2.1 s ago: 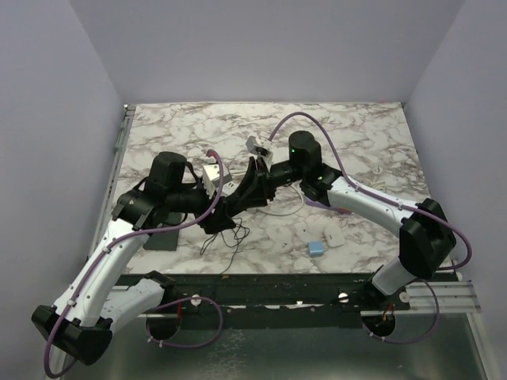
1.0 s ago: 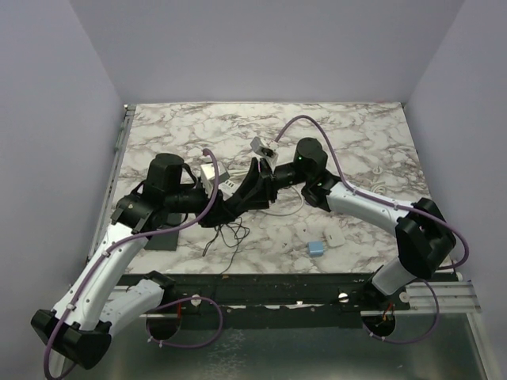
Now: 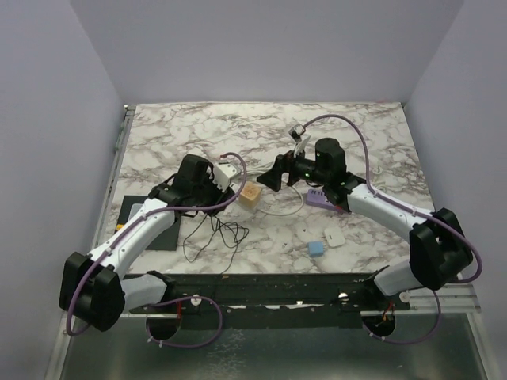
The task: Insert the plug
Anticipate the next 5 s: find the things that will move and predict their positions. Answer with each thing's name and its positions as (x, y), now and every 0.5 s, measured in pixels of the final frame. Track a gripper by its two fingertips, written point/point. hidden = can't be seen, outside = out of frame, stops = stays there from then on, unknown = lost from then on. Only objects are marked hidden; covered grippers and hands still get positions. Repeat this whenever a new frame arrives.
robot's left gripper: (219, 201)/(225, 207) (215, 200)/(221, 204) (218, 199)/(224, 203) (223, 196)/(229, 200) (226, 196)/(232, 200) stops
robot's right gripper: (257, 179)/(272, 167) (247, 193)/(262, 176) (239, 200)/(254, 180) (245, 204)/(257, 185) (244, 203)/(258, 182) (248, 193)/(265, 175) (259, 177)/(278, 167) (252, 174)/(266, 166) (241, 176)/(248, 170) (238, 181)/(238, 181) (235, 183)/(235, 183)

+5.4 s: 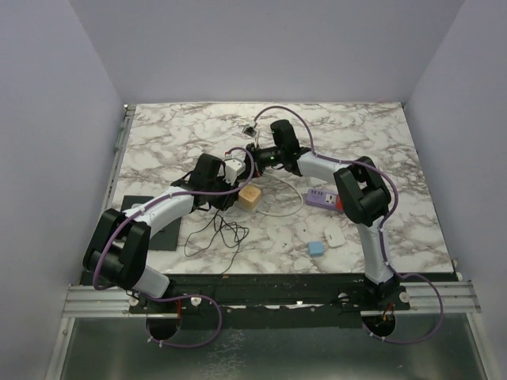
robot's left gripper: (226, 199)/(233, 204) (226, 201)/(232, 206) (226, 202)/(232, 206) (226, 201)/(232, 206) (226, 202)/(232, 207) (224, 193)/(238, 203) (225, 193)/(234, 200) (232, 192)/(233, 193) (234, 190)/(234, 190) (236, 189)/(236, 190) (233, 185)/(236, 187)
robot's right gripper: (233, 179)/(233, 179) (236, 184)/(236, 184) (235, 184)/(235, 184) (233, 184)/(233, 184) (235, 187)/(235, 187) (238, 188)/(238, 188) (240, 186)/(240, 186) (242, 188)/(242, 188) (242, 187)/(242, 187) (243, 190)/(243, 190) (249, 172)/(249, 172)

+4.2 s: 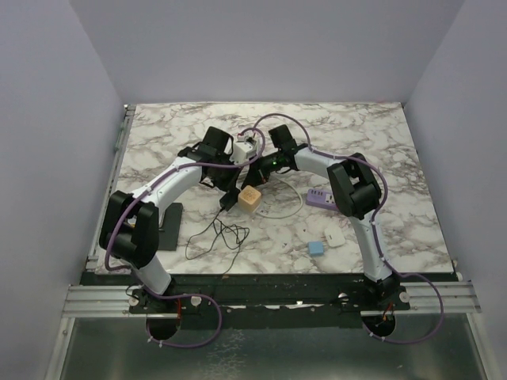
blue plug cube: (315, 249) (315, 249) (315, 249) (315, 249) (315, 249) (314, 254) (312, 256) (308, 256) (303, 255) (300, 256) (298, 256)
robot's left gripper: (234, 189)/(235, 190) (235, 189)/(235, 190) (234, 169)/(241, 175) (217, 142)/(239, 159) (206, 147)/(230, 164) (206, 149)/(229, 166) (209, 149)/(231, 166) (211, 150)/(233, 168) (211, 152)/(233, 170) (210, 158)/(230, 177) (209, 157)/(229, 176)
robot's right gripper: (242, 188)/(242, 188) (243, 188)/(243, 188) (253, 168)/(255, 166) (282, 189)/(302, 185) (300, 224)/(322, 227) (297, 244)/(322, 245) (298, 251)/(324, 252) (297, 251)/(310, 251) (288, 244)/(308, 242) (288, 261)/(315, 257) (284, 260)/(307, 257)

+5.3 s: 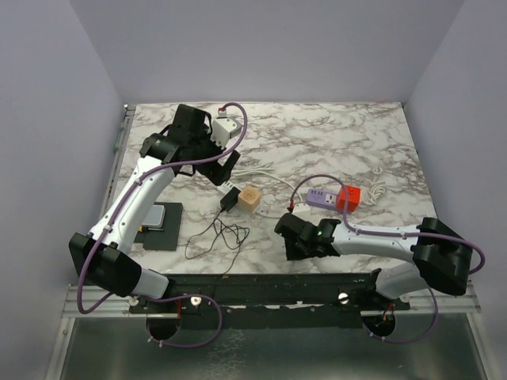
blue plug cube: hidden (280, 176) (254, 182) (251, 185) hidden hidden (266, 190) (264, 185) (262, 167) (261, 142) (259, 135)
robot's left gripper: (209, 158)/(229, 178) (220, 164)/(230, 195) (245, 160)/(241, 190) (254, 177)/(249, 192) (252, 184)/(250, 192) (260, 188)/(262, 195) (269, 188)/(270, 195) (267, 185)/(269, 192) (252, 159)/(263, 192) (232, 141)/(255, 169) (245, 130)/(267, 154)
robot's right gripper: (289, 253)/(301, 251) (276, 205)/(285, 201) (257, 192)/(258, 186) (251, 193)/(249, 187) (253, 192)/(253, 175) (271, 192)/(272, 167) (271, 190)/(269, 177) (268, 186)/(268, 184) (266, 175)/(266, 171) (263, 135)/(266, 132) (262, 137)/(265, 133)

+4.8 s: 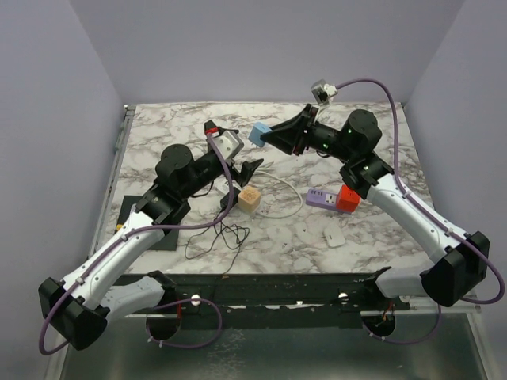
blue plug cube: (259, 134) (260, 137) (263, 154) (259, 163) (260, 169) (279, 169) (292, 173) hidden hidden hidden hidden
robot's left gripper: (240, 132)/(263, 158) (257, 135)/(266, 147) (260, 147)/(265, 160) (260, 158)/(261, 172) (263, 162)/(265, 175) (257, 149)/(267, 183) (240, 163)/(253, 191) (238, 168)/(250, 195) (240, 171)/(251, 198) stops
robot's right gripper: (263, 134)/(265, 131) (262, 140)/(264, 137) (257, 145)/(261, 139) (260, 162)/(266, 155) (257, 166)/(260, 162) (274, 171)/(277, 167) (300, 177)/(304, 171) (319, 189)/(321, 183) (327, 203)/(328, 196) stops

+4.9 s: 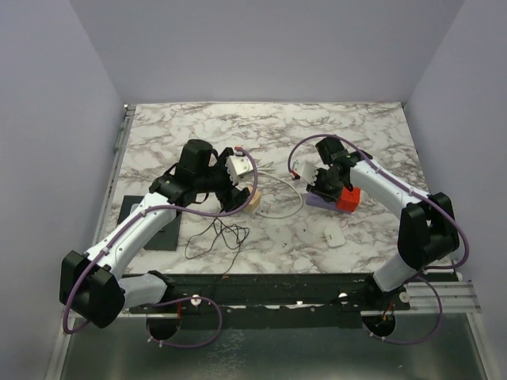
robot's right gripper: (327, 199)/(329, 192) (328, 199)/(329, 193) (328, 199)/(329, 193) (328, 199)/(329, 193) (328, 199)/(330, 193) (329, 199)/(330, 193) (329, 201)/(331, 194) (330, 199)/(332, 193) (330, 200)/(331, 194) (328, 200)/(330, 194) (317, 201)/(318, 195)

